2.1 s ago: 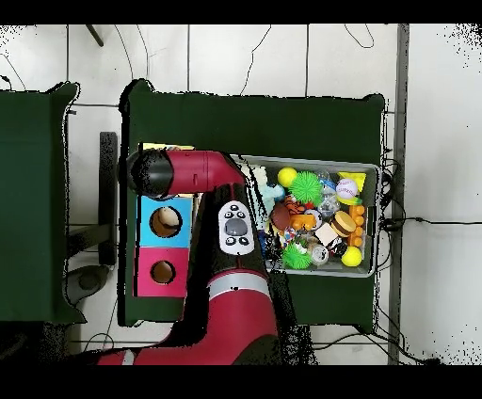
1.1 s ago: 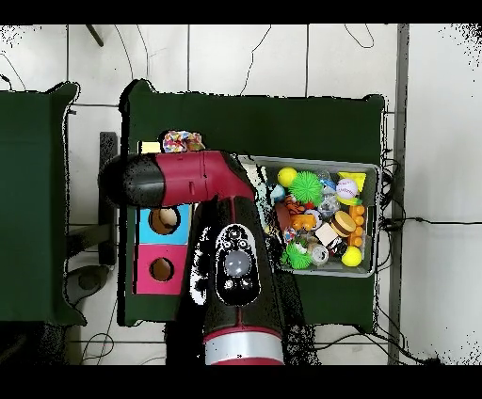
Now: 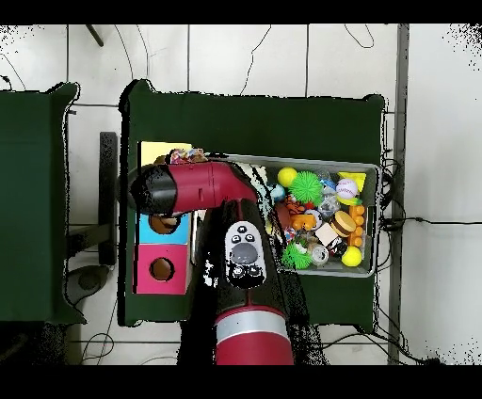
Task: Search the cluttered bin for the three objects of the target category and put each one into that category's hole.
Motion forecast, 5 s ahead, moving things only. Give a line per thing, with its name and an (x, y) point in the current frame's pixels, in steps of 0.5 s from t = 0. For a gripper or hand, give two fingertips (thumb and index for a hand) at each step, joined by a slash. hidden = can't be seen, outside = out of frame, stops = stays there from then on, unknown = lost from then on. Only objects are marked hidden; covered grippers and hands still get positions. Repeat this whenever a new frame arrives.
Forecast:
crumpled multicoloured paper: (187, 163) (188, 162) (195, 157) (217, 135) (216, 112) (218, 118) stops
gripper: (183, 181)/(183, 181) (183, 181)/(183, 181) (173, 181)/(186, 180) (170, 181)/(186, 179) (170, 181)/(186, 179) (178, 179)/(194, 177) (180, 177)/(196, 176) (181, 173)/(198, 171) (194, 158)/(210, 158) (195, 141)/(213, 140) (199, 121)/(216, 121)

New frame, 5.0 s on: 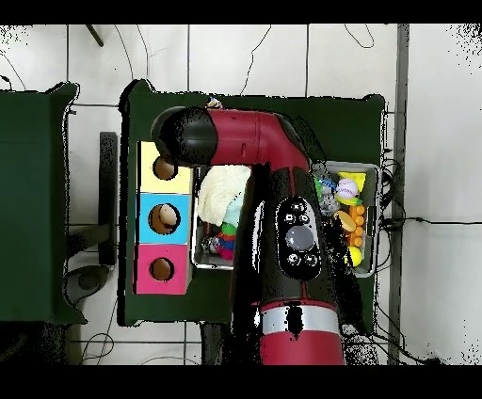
gripper: (198, 124)/(216, 124) (204, 116)/(220, 116) (210, 120)/(226, 120) (213, 114)/(229, 114) (213, 111)/(229, 111) (218, 112)/(233, 112) (223, 122)/(238, 122) (221, 119)/(236, 118) (220, 111)/(235, 111) (220, 105)/(235, 105) (217, 112)/(232, 112)

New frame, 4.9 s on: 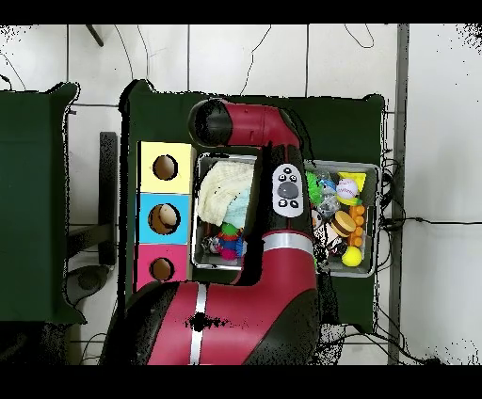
gripper: (218, 109)/(233, 109) (214, 125)/(228, 125) (214, 129)/(228, 128) (220, 127)/(220, 127) (220, 125)/(220, 125) (219, 117)/(219, 117) (221, 112)/(221, 112) (221, 112)/(221, 112) (219, 120)/(219, 120) (215, 118)/(215, 118) (202, 121)/(202, 121)

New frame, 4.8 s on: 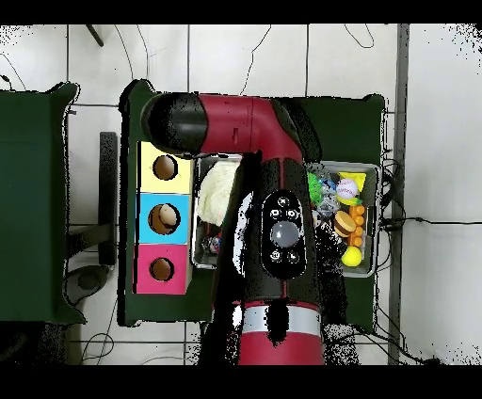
human hand: outside outside outside outside outside outside outside outside outside (12, 85)/(13, 115) (0, 154)/(0, 175)
gripper: (206, 120)/(206, 120) (193, 129)/(193, 129) (192, 146)/(192, 146) (190, 166)/(190, 166) (185, 177)/(185, 177) (177, 178)/(177, 178) (170, 178)/(170, 178) (161, 177)/(161, 177) (162, 174)/(162, 174) (172, 173)/(172, 173) (174, 170)/(174, 170)

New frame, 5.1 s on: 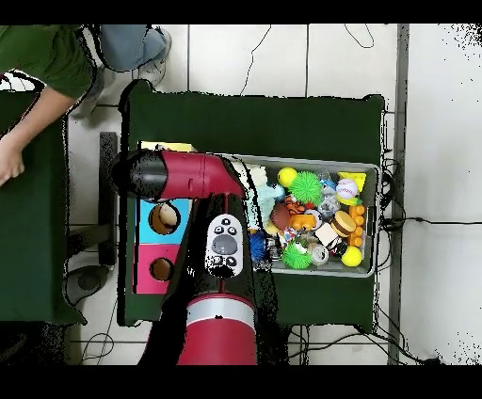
orange bowl: hidden (2, 239) (2, 244) hidden (1, 226) (3, 215) hidden (5, 209) stops
human hand: (0, 166)/(0, 185) (0, 226)/(5, 242) (0, 234)/(10, 250) (0, 254)/(9, 269) (0, 223)/(8, 232) (0, 218)/(14, 225) (0, 223)/(2, 237) outside outside outside outside

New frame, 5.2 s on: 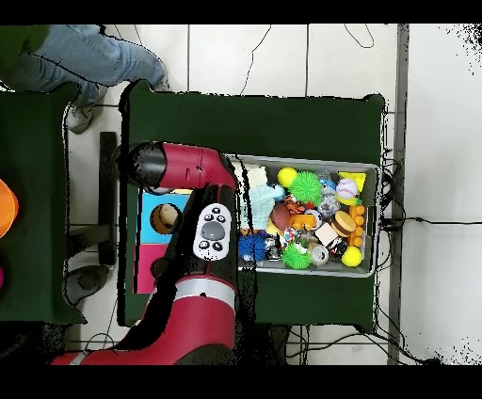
magenta bowl: (1, 279) (1, 279) (1, 280) (2, 282) (2, 283) (4, 287) stops
gripper: (174, 167)/(181, 167) (181, 167)/(181, 167) (180, 167)/(180, 167) (180, 167)/(180, 167) (181, 162)/(181, 162) (200, 147)/(200, 147) (221, 142)/(221, 142) (257, 144)/(257, 144) (278, 154)/(278, 154) (272, 152)/(287, 154) (261, 148)/(278, 150)

